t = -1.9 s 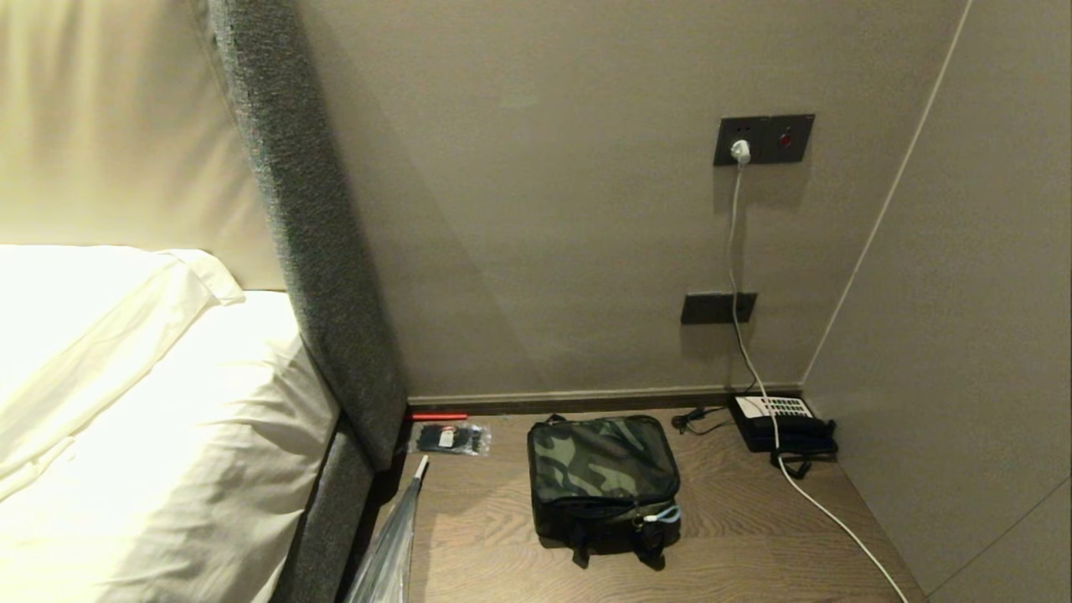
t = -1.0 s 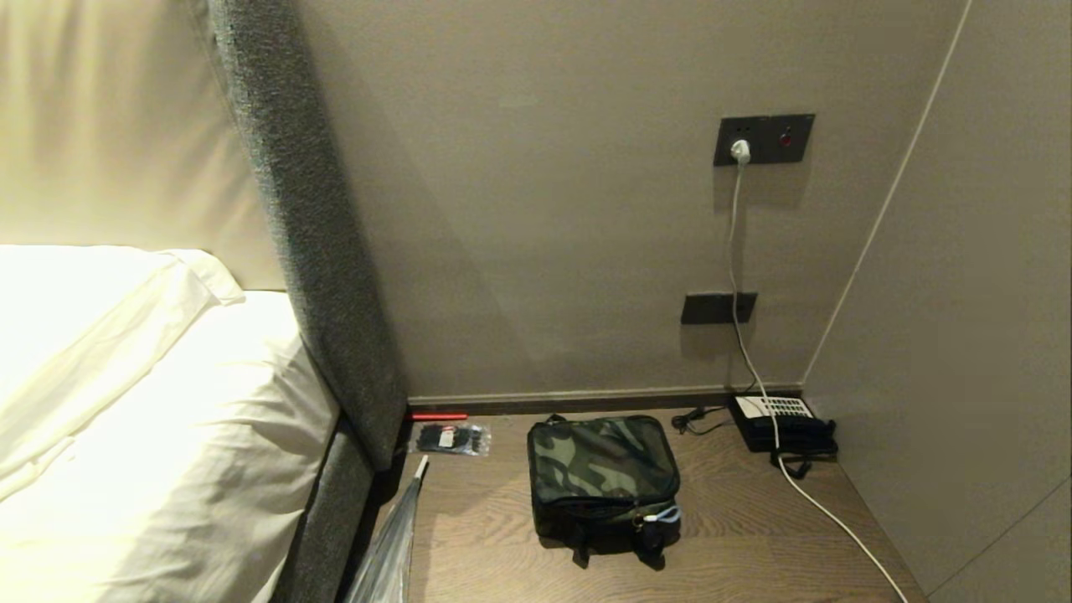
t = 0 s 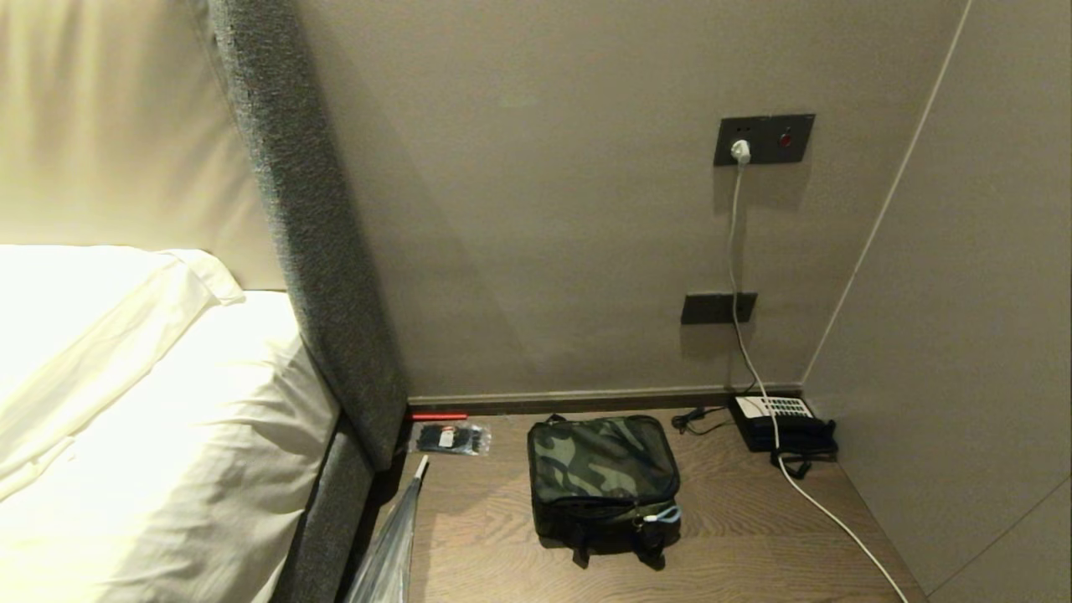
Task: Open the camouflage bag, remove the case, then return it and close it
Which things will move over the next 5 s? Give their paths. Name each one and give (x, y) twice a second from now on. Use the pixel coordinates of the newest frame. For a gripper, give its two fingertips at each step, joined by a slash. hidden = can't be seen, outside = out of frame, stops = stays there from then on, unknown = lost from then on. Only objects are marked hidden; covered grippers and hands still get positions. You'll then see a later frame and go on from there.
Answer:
camouflage bag: (605, 486) (605, 482) (605, 466) (605, 441) (606, 417) (608, 393) (612, 368) (617, 344) (620, 324) (623, 315) (623, 315)

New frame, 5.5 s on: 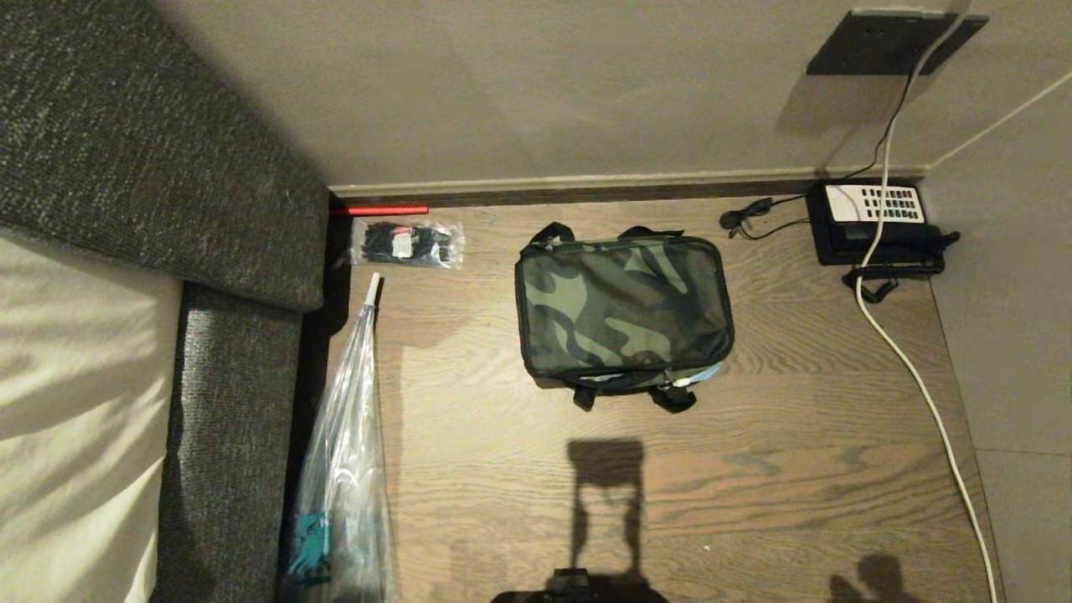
robot's right gripper: outside (1042, 500)/(1044, 500) (781, 419)/(782, 419) (723, 390)/(724, 390) (720, 392)/(721, 391) (725, 387)/(726, 386) (715, 397)/(742, 374) (702, 401)/(735, 367) (690, 387)/(727, 349) (690, 379)/(717, 351) (704, 377)/(705, 376)

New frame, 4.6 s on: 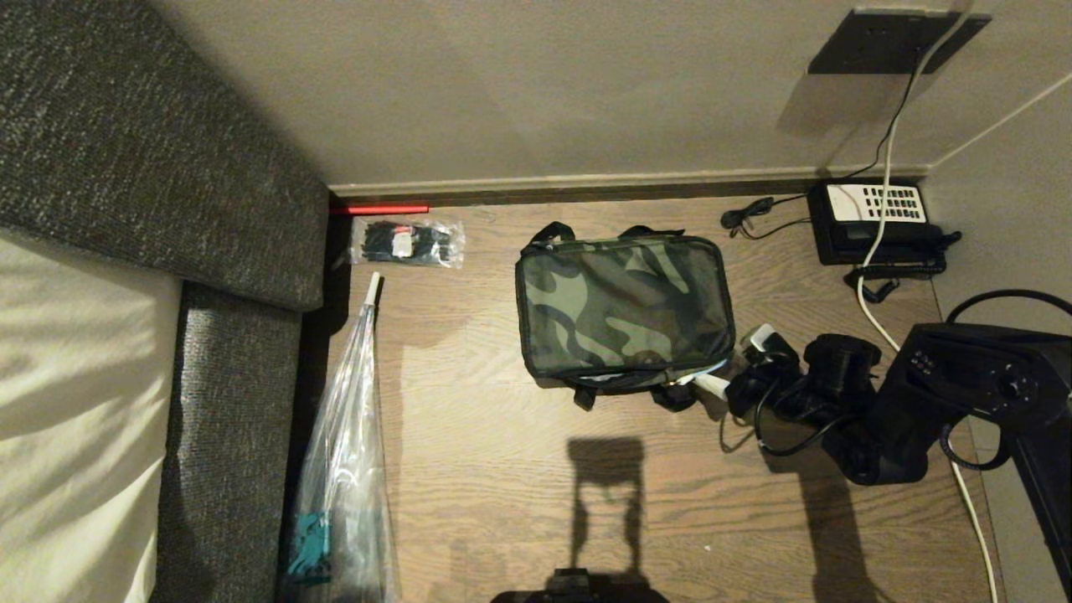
robot's right gripper: (692, 375)/(715, 352) (705, 385)/(706, 384) (700, 419)/(701, 418) (701, 435)/(702, 434) (745, 414)/(745, 412) (778, 417)/(779, 416) (796, 401)/(797, 399) (814, 388)/(815, 387) (827, 377)/(828, 376) (826, 378)/(832, 373) (807, 419)/(832, 393)

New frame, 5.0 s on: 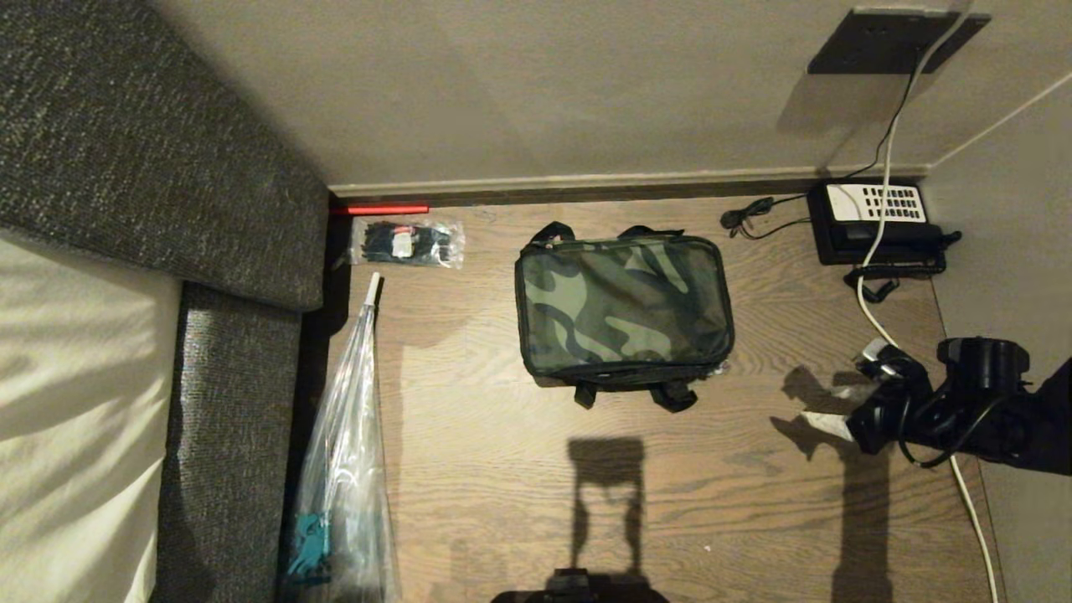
robot's right gripper: (807, 419)/(832, 393) (740, 390)/(773, 367) (710, 371)/(745, 340) (708, 399)/(734, 348) (707, 391)/(735, 338) (711, 381)/(727, 351) (719, 368)/(720, 367) (733, 376)/(733, 375) (748, 378)/(749, 377) (751, 370)/(752, 369) (753, 360)/(753, 359)

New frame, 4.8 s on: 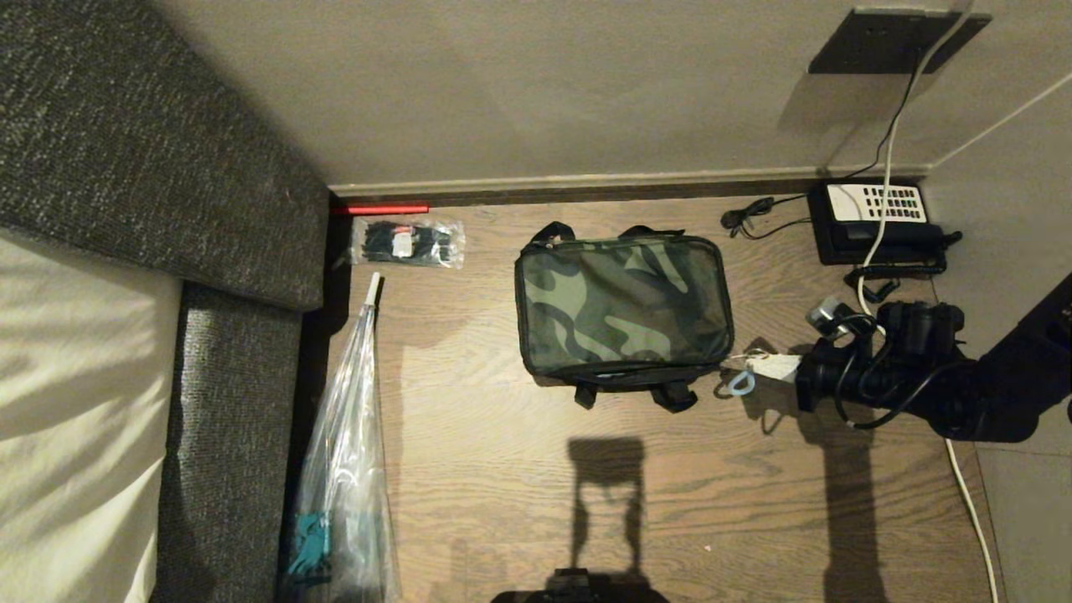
robot's right gripper: (752, 364)/(753, 363) (753, 351)/(754, 350) (757, 340)/(758, 339) (757, 333)/(758, 333) (759, 320)/(759, 319) (761, 323)/(762, 322) (762, 317)/(763, 317) (759, 309)/(760, 309) (751, 311)/(751, 311) (748, 307)/(748, 307) (744, 304)/(745, 304)

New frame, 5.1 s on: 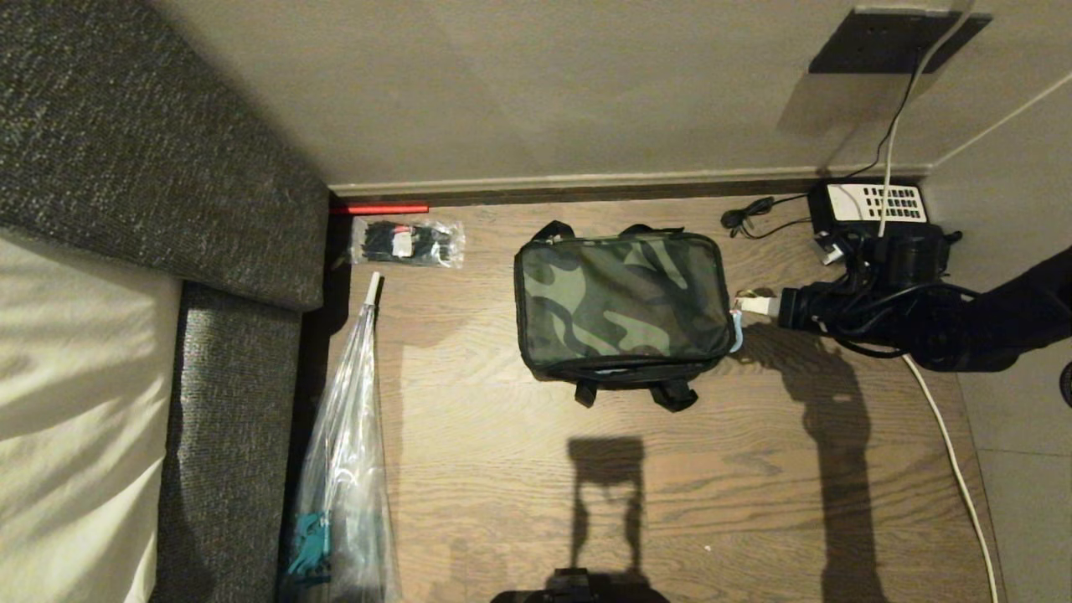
robot's right gripper: (744, 301)/(744, 301) (744, 288)/(744, 288) (741, 282)/(742, 282) (734, 268)/(735, 269) (731, 254)/(732, 254) (729, 243)/(730, 244) (725, 235)/(725, 236) (719, 231)/(719, 232) (718, 235)/(719, 235) (722, 243)/(723, 243) (729, 241)/(732, 243)

